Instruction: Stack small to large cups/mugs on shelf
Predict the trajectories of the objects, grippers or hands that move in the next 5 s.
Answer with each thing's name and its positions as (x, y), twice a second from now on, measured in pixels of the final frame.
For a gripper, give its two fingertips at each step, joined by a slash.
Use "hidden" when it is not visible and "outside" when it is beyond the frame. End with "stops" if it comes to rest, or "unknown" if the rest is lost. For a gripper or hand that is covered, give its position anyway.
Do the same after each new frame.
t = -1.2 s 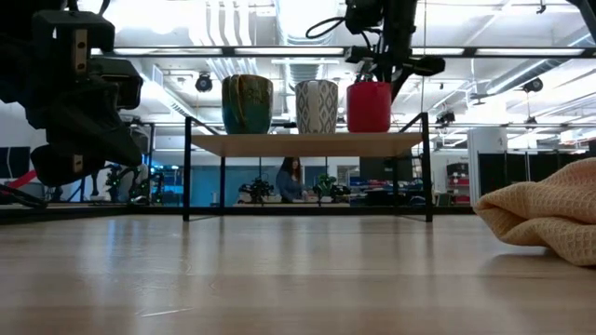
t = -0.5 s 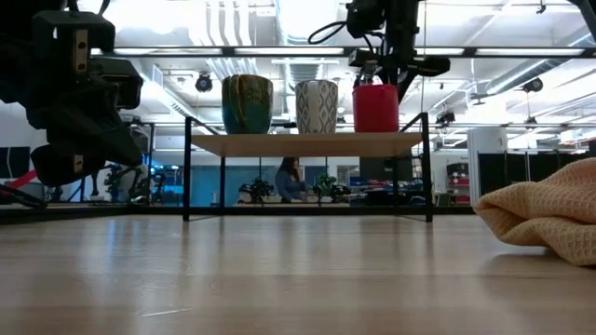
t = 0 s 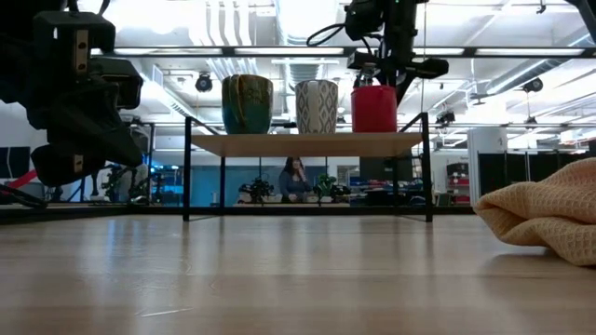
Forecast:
robot's left gripper: (137, 160)/(137, 160) (137, 160)/(137, 160) (137, 160)/(137, 160) (137, 159)/(137, 159) (141, 152)/(141, 152) (145, 138)/(145, 138) (204, 60)/(204, 60) (239, 55)/(239, 55) (169, 26)/(169, 26) (150, 92)/(150, 92) (147, 133)/(147, 133)
robot's right gripper: (392, 110)/(393, 110) (391, 108)/(394, 109) (389, 83)/(402, 86) outside/(411, 2) outside outside outside outside outside (478, 35)/(476, 48) (472, 88)/(470, 97)

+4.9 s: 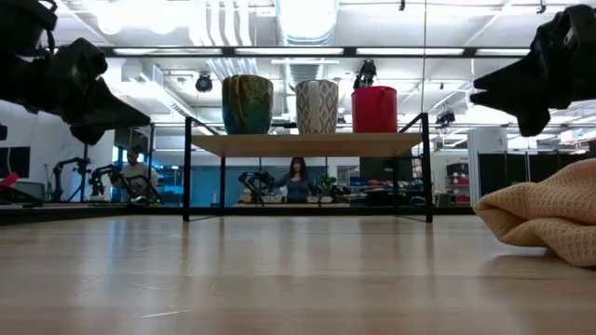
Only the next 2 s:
robot's left gripper: (146, 129)/(146, 129) (146, 141)/(146, 141) stops

